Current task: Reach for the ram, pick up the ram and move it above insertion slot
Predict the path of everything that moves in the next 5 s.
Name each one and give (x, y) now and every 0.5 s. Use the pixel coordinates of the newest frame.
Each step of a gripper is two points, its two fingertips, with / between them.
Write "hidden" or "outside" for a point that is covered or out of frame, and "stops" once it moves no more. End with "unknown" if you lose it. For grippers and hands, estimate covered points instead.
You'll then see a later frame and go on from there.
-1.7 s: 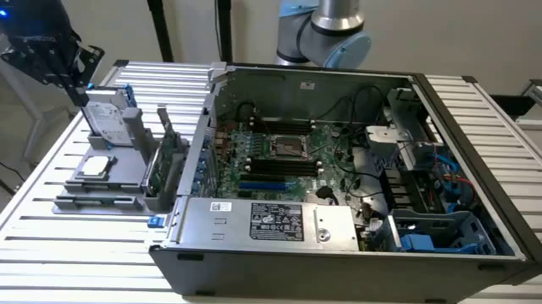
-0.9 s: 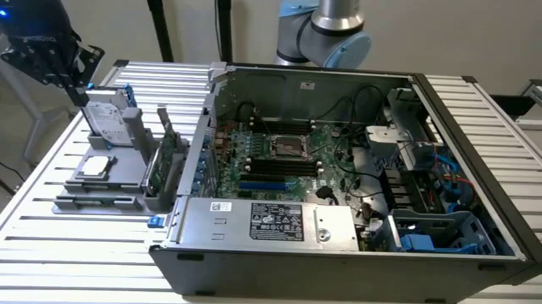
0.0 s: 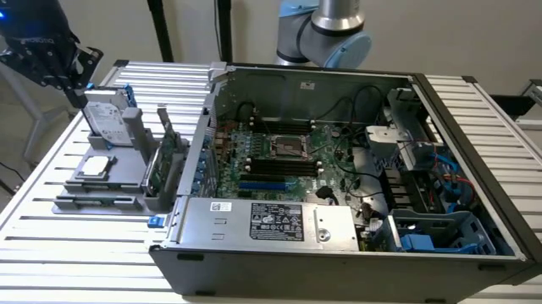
gripper: (82, 104)/(82, 104) (76, 113)/(76, 113) (72, 123)/(71, 123) (72, 131)/(71, 131) (70, 137)/(70, 137) stops

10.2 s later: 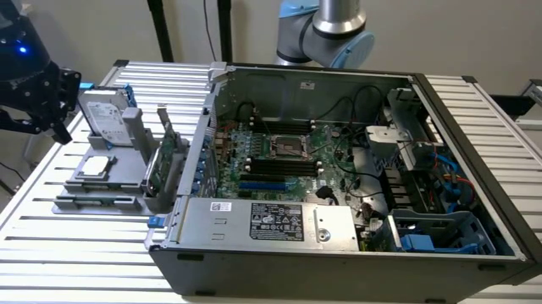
gripper: (64, 140)/(64, 140) (65, 141)/(65, 141) (66, 142)/(65, 142) (66, 142)/(66, 143) (66, 142)/(66, 143) (70, 140)/(64, 147) (75, 138)/(62, 154) (78, 141)/(64, 159) (81, 146)/(66, 164) (83, 151)/(69, 169) (85, 155)/(71, 173)

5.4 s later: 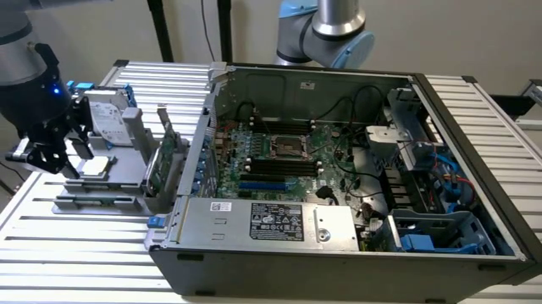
gripper: (87, 159)/(73, 177) (89, 163)/(76, 182) (91, 167)/(79, 185) (93, 171)/(81, 189) (95, 174)/(84, 192) (97, 177)/(86, 196) (99, 180)/(89, 199) (101, 183)/(91, 202) (103, 187)/(93, 205) (104, 189)/(95, 208) (105, 190)/(96, 209)

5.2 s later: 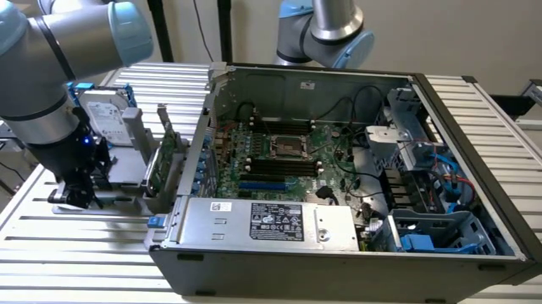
green RAM stick: (97, 202) (97, 202) (97, 202) (97, 202) (97, 202) (97, 201) (96, 199) (91, 192) (87, 185) (82, 177) (78, 169)
gripper: (105, 191)/(96, 209) (105, 194)/(98, 207) (104, 197)/(100, 205) (103, 199)/(101, 202) (102, 200)/(102, 201) (102, 200)/(102, 201) (101, 198)/(101, 200) (98, 193)/(97, 194) (93, 185)/(92, 187) (88, 177)/(87, 179) (84, 168)/(83, 170)

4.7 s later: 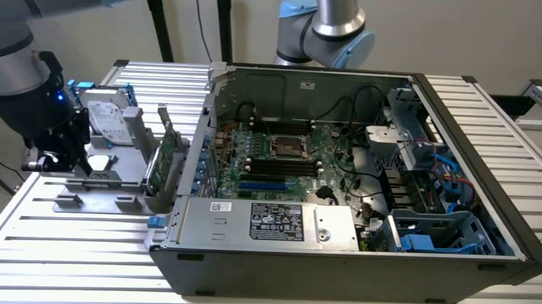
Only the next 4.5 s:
green RAM stick: (80, 174) (76, 165) (73, 156) (75, 145) (78, 136) (90, 132) (101, 128) (112, 125) (124, 122) (136, 119)
gripper: (86, 174)/(85, 175) (84, 165)/(83, 166) (84, 155)/(83, 156) (85, 145)/(84, 146) (89, 134)/(88, 135) (99, 128)/(98, 130) (112, 125)/(111, 127) (125, 122)/(124, 124) (137, 120)/(137, 121) (149, 117)/(149, 118)

